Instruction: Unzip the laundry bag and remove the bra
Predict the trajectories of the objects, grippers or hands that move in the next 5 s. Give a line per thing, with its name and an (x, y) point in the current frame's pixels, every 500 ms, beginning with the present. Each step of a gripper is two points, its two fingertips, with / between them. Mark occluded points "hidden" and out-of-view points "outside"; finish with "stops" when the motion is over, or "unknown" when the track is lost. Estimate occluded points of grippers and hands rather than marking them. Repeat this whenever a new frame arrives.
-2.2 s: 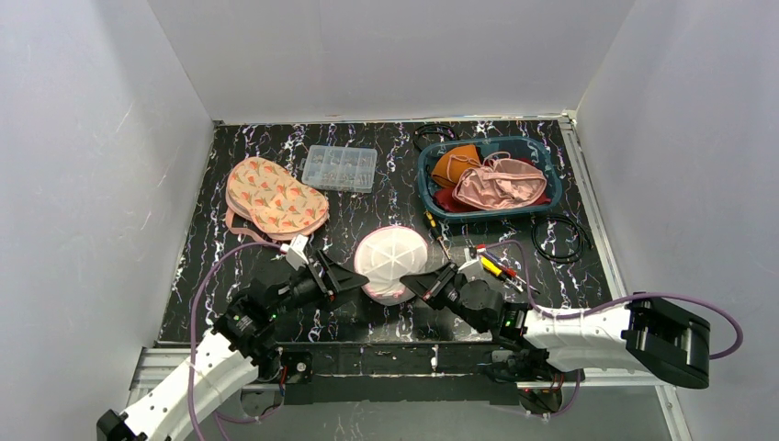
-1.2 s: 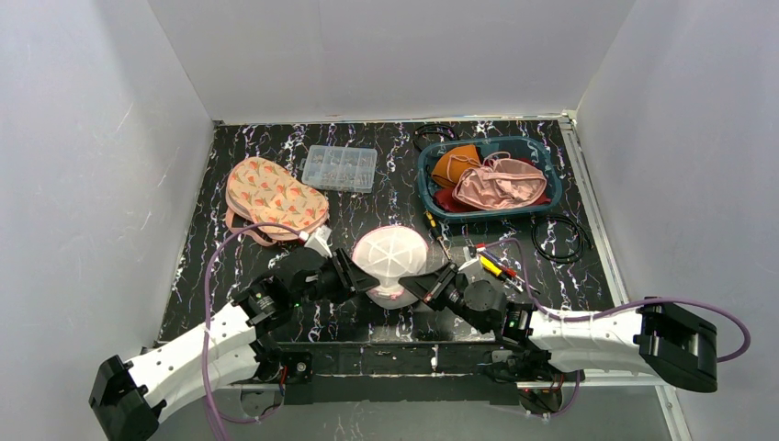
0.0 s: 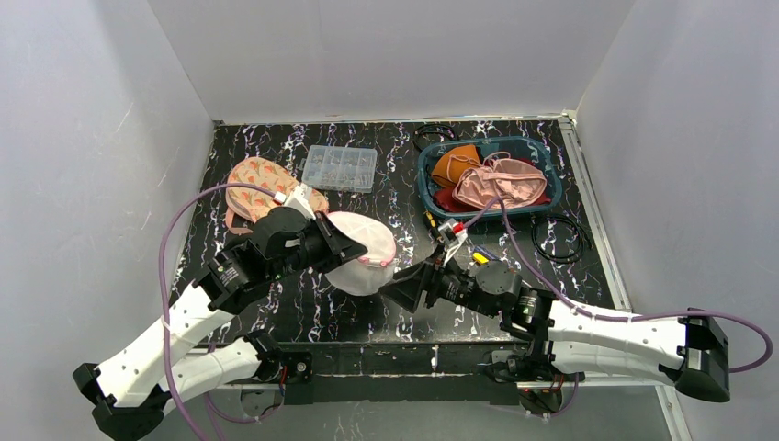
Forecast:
white mesh laundry bag with pink trim: (359, 253) (361, 260) (363, 260) (364, 261) (365, 261) (365, 265) (380, 265) (396, 265) (404, 264) (398, 262) (395, 264)
robot's left gripper: (364, 248)/(365, 247) (368, 249)/(369, 248) (367, 249)/(369, 248) (368, 250)/(370, 249) (368, 250)/(370, 249) (368, 256)/(370, 255) (380, 270)/(382, 270) (402, 257)/(408, 257) (358, 286)/(379, 279) (371, 295)/(387, 283) (375, 286)/(381, 281)
robot's right gripper: (380, 287)/(393, 275) (376, 277)/(385, 266) (380, 274)/(385, 268) (383, 270)/(386, 267) (386, 267)/(387, 266) (394, 270)/(394, 270) (414, 284)/(414, 284) (422, 295)/(422, 295) (409, 301)/(409, 301) (386, 298)/(386, 298) (382, 300)/(382, 300)

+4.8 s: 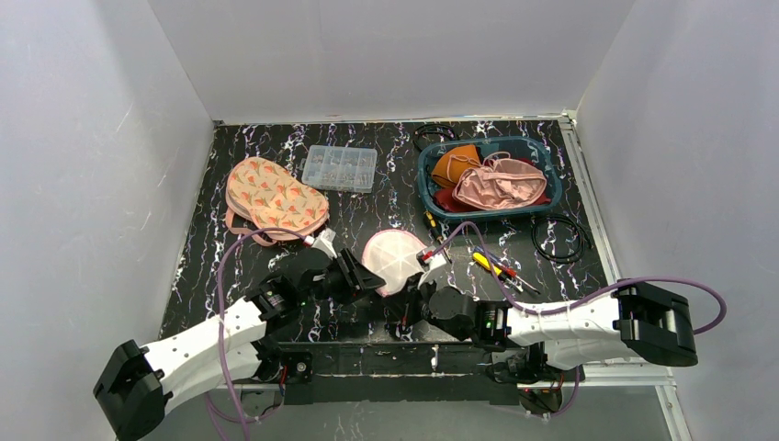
white mesh laundry bag with pink trim: (394, 263) (395, 267) (396, 271) (394, 274) (385, 275) (378, 276) (376, 276) (377, 276) (383, 275) (391, 272) (392, 274)
robot's left gripper: (374, 288)/(384, 281) (377, 281)/(379, 280) (377, 277)/(379, 277) (383, 277)/(385, 277) (367, 285)/(384, 286) (351, 301)/(369, 294) (360, 304)/(370, 296) (359, 298)/(363, 295) (362, 288)/(364, 287) (378, 273)/(379, 272) (376, 276)/(381, 275)
robot's right gripper: (383, 299)/(383, 299) (389, 298)/(389, 298) (414, 296)/(414, 296) (410, 306)/(410, 306) (399, 316)/(399, 316) (382, 310)/(382, 310) (368, 307)/(368, 307) (367, 309)/(367, 309) (387, 306)/(387, 306) (408, 299)/(408, 299) (403, 307)/(403, 307)

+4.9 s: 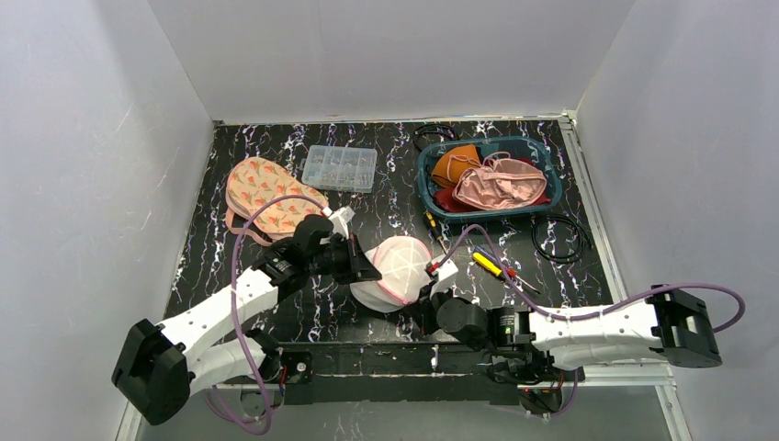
white mesh laundry bag with pink trim: (392, 274) (389, 276) (388, 277) (385, 278) (383, 279) (385, 279) (384, 280) (381, 281) (378, 283) stops
robot's left gripper: (379, 275)/(381, 275) (350, 290)/(368, 284) (355, 301)/(371, 293) (365, 292)/(369, 290) (372, 279)/(374, 278) (372, 273)/(373, 272) (350, 288)/(369, 281) (343, 313)/(358, 302) (354, 300)/(365, 292) (359, 288)/(361, 287) (364, 276)/(365, 275)
robot's right gripper: (405, 306)/(405, 306) (388, 309)/(388, 309) (370, 311)/(370, 311) (370, 311)/(370, 311) (386, 297)/(386, 297) (411, 298)/(411, 298) (403, 304)/(403, 304) (368, 310)/(368, 310) (362, 311)/(362, 311) (371, 305)/(371, 305) (394, 296)/(394, 296)

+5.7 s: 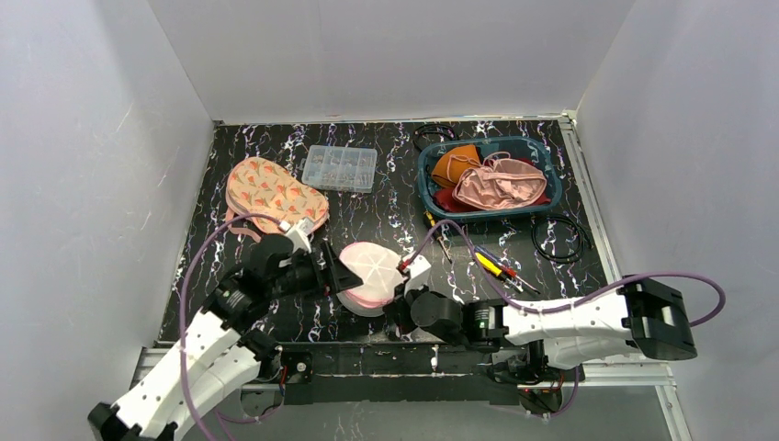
robot's left gripper: (342, 288)/(362, 281) (329, 314)/(348, 304) (340, 303)/(350, 295) (349, 286)/(350, 285) (354, 280)/(356, 279) (356, 279)/(372, 271) (328, 307)/(350, 298) (335, 299)/(355, 287) (352, 280)/(353, 279) (347, 276)/(349, 274) (336, 289)/(359, 273)
robot's right gripper: (384, 307)/(384, 307) (348, 311)/(348, 311) (348, 314)/(348, 314) (365, 305)/(365, 305) (400, 300)/(400, 300) (403, 300)/(403, 300) (374, 304)/(374, 304) (358, 306)/(358, 306) (362, 303)/(362, 303) (380, 301)/(380, 301) (387, 299)/(387, 299)

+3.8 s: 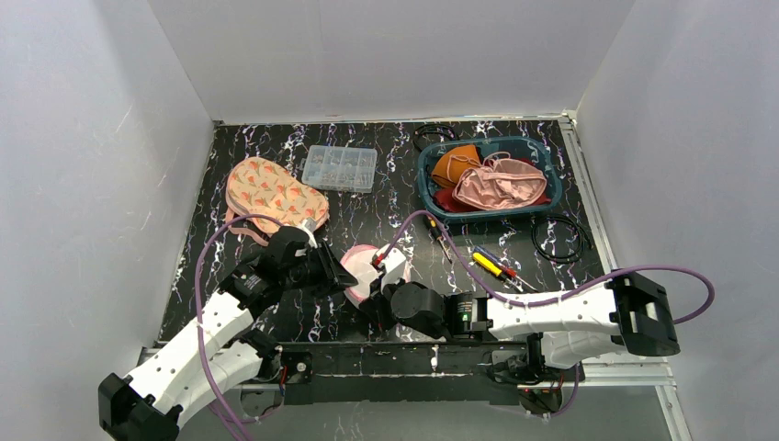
white mesh laundry bag with pink trim: (372, 278) (370, 281) (367, 285) (367, 285) (361, 286) (360, 286) (359, 286) (359, 285) (361, 284) stops
robot's left gripper: (349, 285)/(356, 281) (350, 277)/(351, 276) (338, 282)/(356, 269) (345, 297)/(364, 278) (353, 310)/(374, 289) (352, 302)/(364, 290) (351, 290)/(353, 288) (351, 289)/(353, 287) (355, 295)/(358, 293) (357, 293)/(358, 291) (351, 298)/(357, 293)
robot's right gripper: (360, 304)/(360, 304) (373, 300)/(373, 300) (387, 299)/(387, 299) (386, 301)/(386, 301) (372, 302)/(372, 302) (367, 304)/(367, 304) (372, 304)/(372, 304) (377, 304)/(377, 304) (375, 315)/(393, 312) (361, 304)/(378, 310) (364, 298)/(368, 299)

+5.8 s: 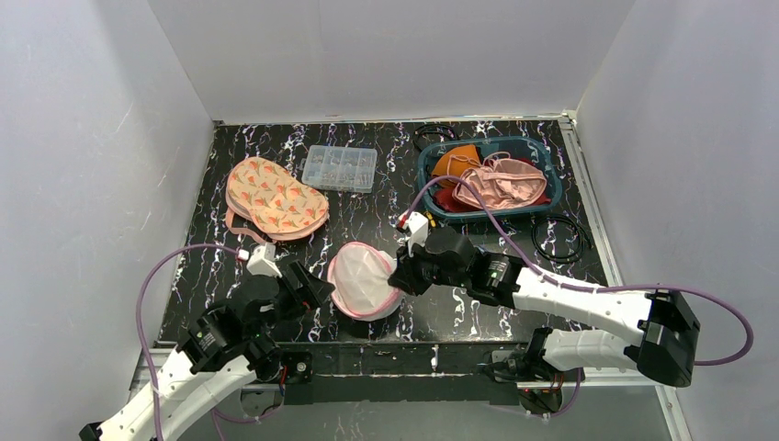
white mesh laundry bag with pink trim: (365, 281) (368, 273) (372, 264) (377, 264) (380, 268) (380, 268) (383, 269) (387, 272) (391, 275) (392, 281) (394, 286)
robot's left gripper: (307, 295)/(333, 284) (320, 289)/(332, 286) (316, 255)/(318, 255) (337, 282)/(339, 282) (344, 280)/(346, 279) (345, 279)/(346, 279) (343, 281)/(345, 280) (342, 280)/(344, 280) (341, 280)/(342, 279) (339, 283)/(341, 283) (338, 287)/(340, 287)
robot's right gripper: (389, 280)/(390, 279) (393, 285)/(394, 285) (381, 252)/(381, 251) (425, 270)/(437, 266) (386, 265)/(411, 249) (363, 288)/(386, 263) (367, 275)/(376, 265) (374, 265)/(374, 265) (445, 259)/(445, 259) (445, 267)/(469, 266) (380, 280)/(402, 265)

